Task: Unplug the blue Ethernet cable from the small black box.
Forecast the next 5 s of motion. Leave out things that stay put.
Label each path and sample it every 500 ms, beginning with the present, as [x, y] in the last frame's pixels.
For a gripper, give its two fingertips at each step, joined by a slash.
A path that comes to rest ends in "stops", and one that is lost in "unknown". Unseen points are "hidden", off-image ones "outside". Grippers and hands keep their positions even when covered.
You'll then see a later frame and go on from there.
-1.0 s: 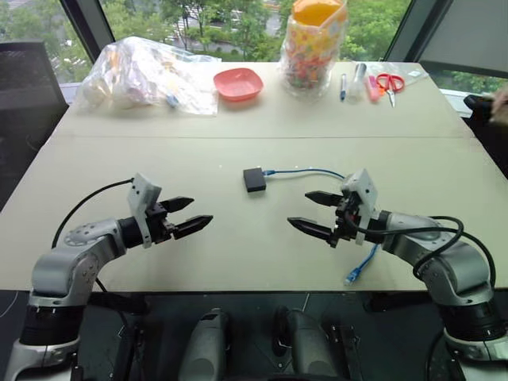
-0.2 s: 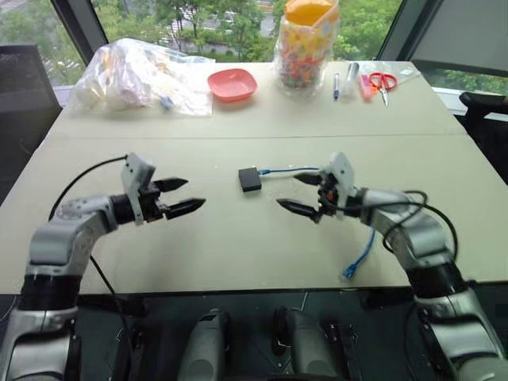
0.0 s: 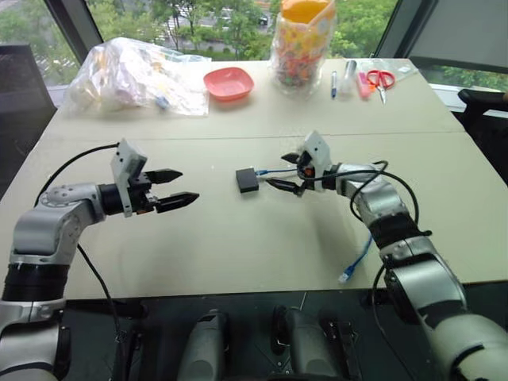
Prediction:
small black box: [247, 180] [241, 178] [241, 163] [237, 136] [235, 133] [231, 129] [235, 127] [238, 138] [238, 136] [237, 129] [238, 128]
blue Ethernet cable: [341, 206] [336, 204] [337, 197] [336, 182] [334, 181] [328, 177] [330, 174] [333, 178] [336, 176] [333, 172] [332, 172]
left gripper: [200, 194]/[183, 174] [201, 208]/[181, 189] [208, 178]/[191, 165] [237, 133]/[231, 128] [238, 131]/[232, 129] [235, 126]/[230, 127] [240, 122]/[235, 126] [242, 134]/[237, 137] [244, 129]/[239, 133] [244, 123]/[239, 127] [244, 122]/[240, 126]
right gripper: [264, 180]/[280, 157] [256, 179]/[264, 166] [260, 161]/[262, 157] [257, 130]/[260, 125] [259, 133]/[265, 126] [261, 146]/[280, 133] [249, 128]/[265, 126] [245, 120]/[258, 121] [253, 118]/[257, 119] [253, 111]/[256, 117] [256, 118]/[260, 121]

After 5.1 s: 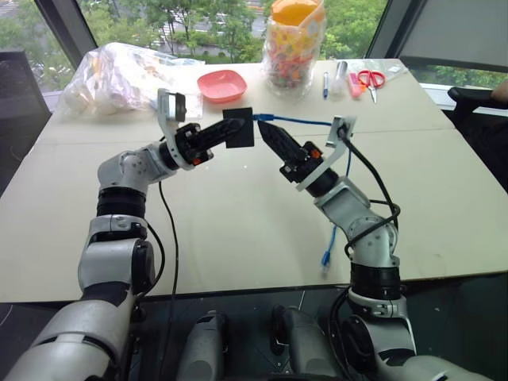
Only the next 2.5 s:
small black box: [238, 128] [241, 131] [239, 132] [225, 126] [254, 148] [264, 160]
blue Ethernet cable: [332, 171] [334, 173] [334, 173] [372, 183] [364, 192] [362, 192]
left gripper: [245, 121]/[240, 125] [247, 125]/[242, 129] [245, 125]/[240, 129] [227, 124]/[223, 124] [258, 150]/[251, 143] [268, 162]/[261, 155]
right gripper: [257, 120]/[260, 122] [256, 119]/[259, 121] [256, 119]/[260, 121] [307, 130]/[310, 130] [296, 160]/[309, 153] [278, 171]/[305, 160]

